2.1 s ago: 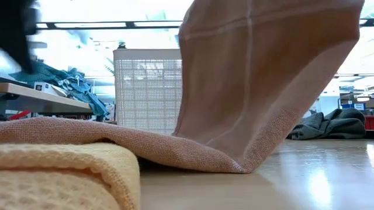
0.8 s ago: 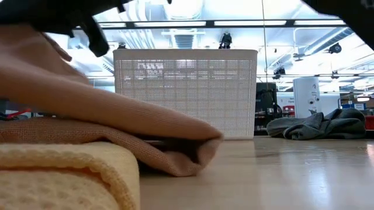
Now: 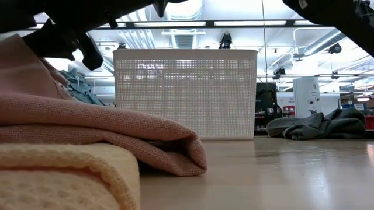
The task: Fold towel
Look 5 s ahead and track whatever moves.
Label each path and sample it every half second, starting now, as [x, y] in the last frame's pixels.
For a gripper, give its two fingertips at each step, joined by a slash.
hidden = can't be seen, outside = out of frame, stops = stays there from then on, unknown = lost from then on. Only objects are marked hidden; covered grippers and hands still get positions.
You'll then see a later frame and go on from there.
pink towel: [76, 122] [88, 136] [88, 136] [85, 138] [85, 139] [85, 140] [86, 141] [85, 145] [90, 144] [94, 143] [96, 142]
yellow towel: [67, 178] [67, 178] [67, 178] [51, 181] [51, 181] [52, 181] [51, 181] [42, 178] [51, 178] [61, 178] [64, 177]
left gripper: outside outside outside outside outside outside outside outside outside [85, 98]/[79, 101] [85, 110]/[75, 115]
right gripper: [0, 30]/[9, 52] [12, 89]/[51, 100] [78, 120]/[87, 120] [18, 120]/[35, 121] [0, 72]/[3, 77] [5, 70]/[10, 74] [33, 124]/[47, 125] [79, 135]/[91, 137] [132, 131]/[142, 136] [186, 128]/[194, 135] [198, 126]/[212, 141]

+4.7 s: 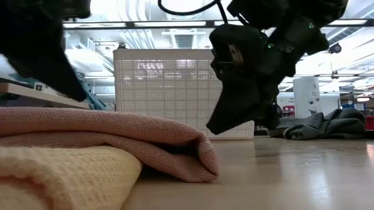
pink towel: [96, 142] [96, 142] [99, 139] [105, 130] [111, 121] [121, 123] [115, 117] [101, 120] [108, 127] [126, 135] [123, 137]
yellow towel: [64, 177] [64, 177] [75, 177] [100, 176] [126, 175] [193, 167] [201, 167] [200, 169] [199, 170] [200, 169] [202, 168]
left gripper: [85, 98]/[79, 101] [85, 119]/[72, 125] [82, 130]/[66, 137] [75, 128]/[62, 133] [67, 125]/[58, 128] [19, 101]/[9, 103] [11, 95]/[2, 99] outside outside outside outside
right gripper: [207, 126]/[215, 134] [192, 127]/[209, 145] [178, 124]/[200, 145] [169, 116]/[185, 130] [159, 108]/[169, 114] [195, 89]/[202, 92] [161, 62]/[168, 66] [128, 63]/[135, 66] [144, 80]/[151, 83] [204, 102]/[210, 102] [211, 86]/[216, 89]

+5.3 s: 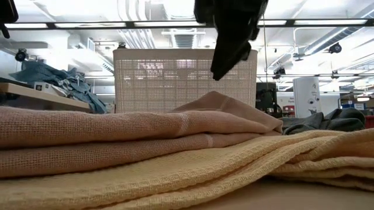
pink towel: [123, 137] [123, 137] [120, 139] [120, 134] [123, 117] [115, 106] [112, 108] [109, 114] [106, 120] [93, 119] [79, 117]
yellow towel: [202, 168] [202, 168] [202, 169] [202, 171] [190, 164] stops
left gripper: outside [19, 94]/[13, 99] [29, 96]/[22, 102] [29, 107]/[21, 112] outside outside outside outside outside outside outside
right gripper: [212, 71]/[216, 80] [208, 88]/[217, 93] [191, 109]/[200, 111] [183, 103]/[192, 105] [178, 65]/[186, 67] [165, 46]/[172, 49] [150, 50]/[158, 53] [136, 60]/[143, 63] [122, 70]/[129, 73] [81, 71]/[89, 74] [35, 69]/[43, 72]

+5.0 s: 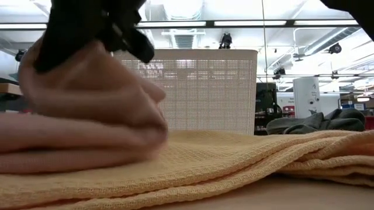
pink towel: [79, 117] [76, 118] [73, 119] [69, 119] [64, 114] [61, 113] [61, 117] [61, 139] [61, 143] [77, 148] [93, 153]
yellow towel: [190, 164] [190, 164] [190, 164] [190, 164] [190, 164] [191, 165] [193, 167] [199, 169] [202, 170] [222, 164] [241, 159]
right gripper: [35, 69]/[43, 72] [65, 73]/[75, 74] [95, 77]/[108, 75] [108, 73]/[123, 71] [57, 37]/[67, 41] [38, 14]/[47, 22] [68, 10]/[79, 20] [9, 79]/[23, 83] [108, 131]/[120, 133] [137, 136]/[149, 140] [166, 141]/[178, 148]

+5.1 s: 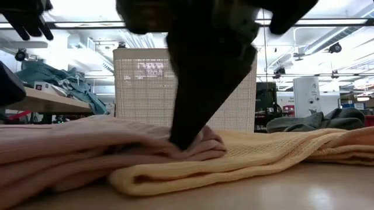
pink towel: [96, 154] [96, 148] [93, 146] [85, 142] [88, 143] [75, 143] [60, 141] [61, 140] [57, 137] [57, 133] [58, 133]
yellow towel: [245, 157] [247, 157] [246, 157] [228, 159] [234, 159] [262, 153] [275, 147] stops
left gripper: [25, 93]/[19, 100] [23, 98]/[17, 105] outside outside [13, 64]/[8, 70] [16, 84]/[5, 117] [26, 66]/[17, 92] [43, 96]/[28, 106] [52, 124]/[39, 127] [71, 121]/[63, 123] [88, 119]/[77, 119]
right gripper: [172, 142]/[183, 149] [164, 103]/[175, 107] [119, 120]/[131, 121] [145, 113]/[152, 116] [213, 138]/[221, 142] [252, 138]/[260, 140] [257, 122]/[264, 123] [247, 101]/[252, 104] [245, 95]/[250, 98] stops

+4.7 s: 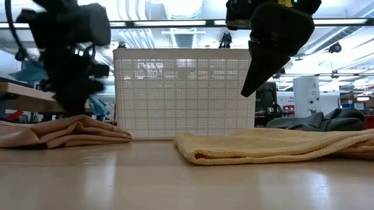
pink towel: [58, 133] [58, 134] [65, 137] stops
left gripper: [82, 120]/[75, 121] [92, 119]/[79, 118] [128, 110]/[76, 103] outside outside outside outside outside outside outside outside
right gripper: [241, 93]/[247, 97] [243, 93]/[249, 96] [228, 78]/[233, 82] [209, 2]/[215, 4] outside outside outside outside [219, 26]/[223, 33] [222, 42]/[226, 50] [224, 52]/[228, 59]

